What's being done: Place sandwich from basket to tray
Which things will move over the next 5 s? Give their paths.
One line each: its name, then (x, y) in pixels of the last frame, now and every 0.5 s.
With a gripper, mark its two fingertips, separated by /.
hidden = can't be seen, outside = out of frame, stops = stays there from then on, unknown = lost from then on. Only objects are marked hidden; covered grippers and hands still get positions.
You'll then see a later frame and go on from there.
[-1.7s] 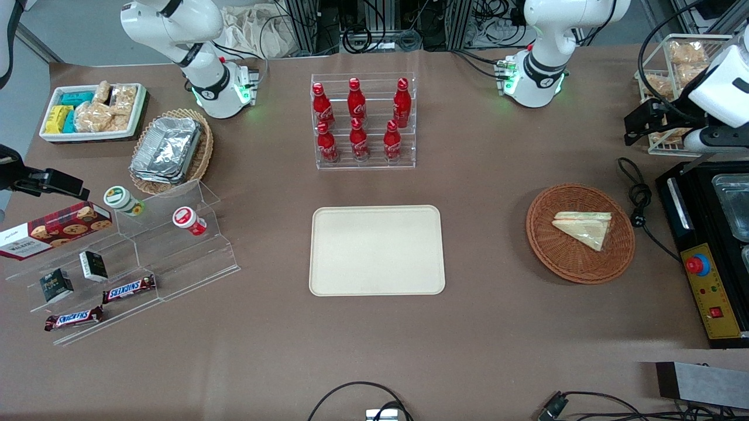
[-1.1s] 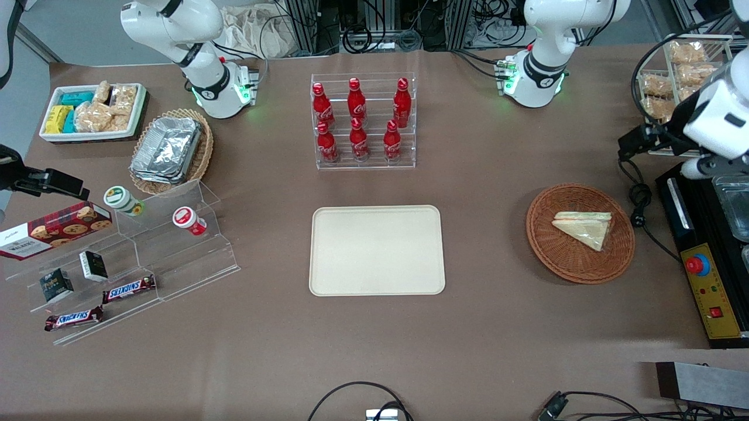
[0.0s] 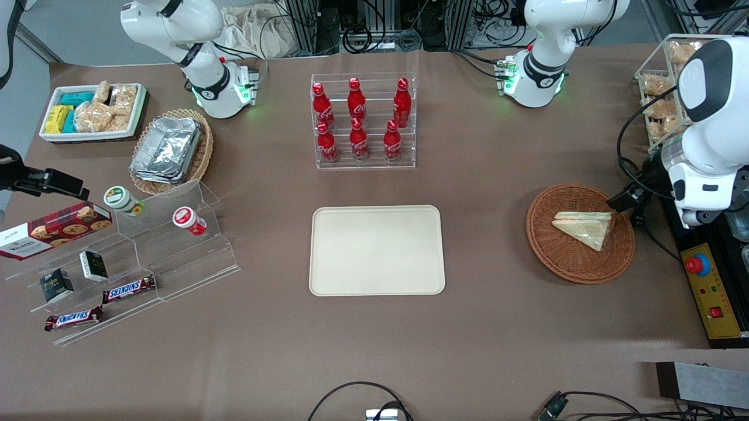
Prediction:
triangular sandwich: (585, 228) (585, 228) (585, 228) (585, 228) (585, 228) (585, 228) (584, 228) (581, 229) (575, 228) (577, 221) (577, 214)
gripper: (611, 204)/(638, 178) (605, 205)/(626, 180) (603, 209)/(621, 185) (602, 220)/(618, 197) (603, 227)/(619, 204) (600, 228)/(615, 206) (596, 231)/(610, 209) (593, 232)/(602, 217) (585, 232)/(588, 228) (595, 218)/(599, 215) (590, 215)/(596, 212)

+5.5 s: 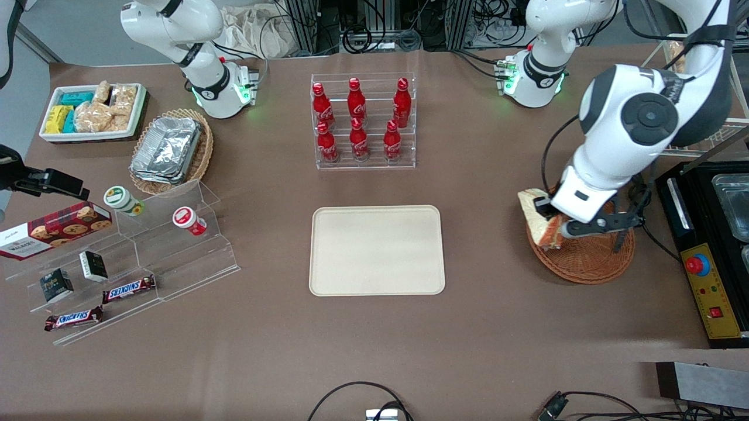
triangular sandwich: (541, 219) (503, 217) (476, 224) (452, 234) (429, 242) (424, 243) hidden hidden hidden hidden hidden
gripper: (549, 217)/(556, 216) (506, 211)/(513, 211) (474, 223)/(481, 223) (442, 230)/(448, 230) (429, 234)/(434, 234) (423, 238)/(428, 239) (414, 240)/(419, 241) (413, 242)/(418, 242) (411, 243)/(418, 243) (401, 242)/(430, 243) (409, 254)/(443, 253)

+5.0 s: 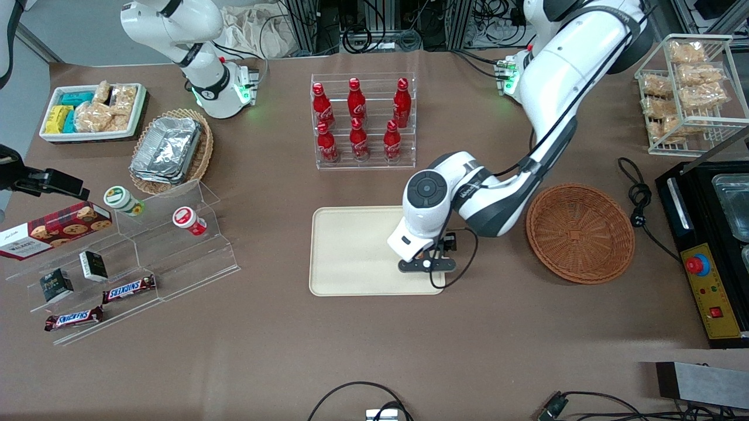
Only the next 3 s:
gripper: (408, 253)/(441, 252) (450, 269)/(488, 260) (501, 275)/(541, 259) (556, 261)/(600, 252) (601, 238)/(650, 234) (631, 196)/(684, 194) (634, 172)/(688, 172)

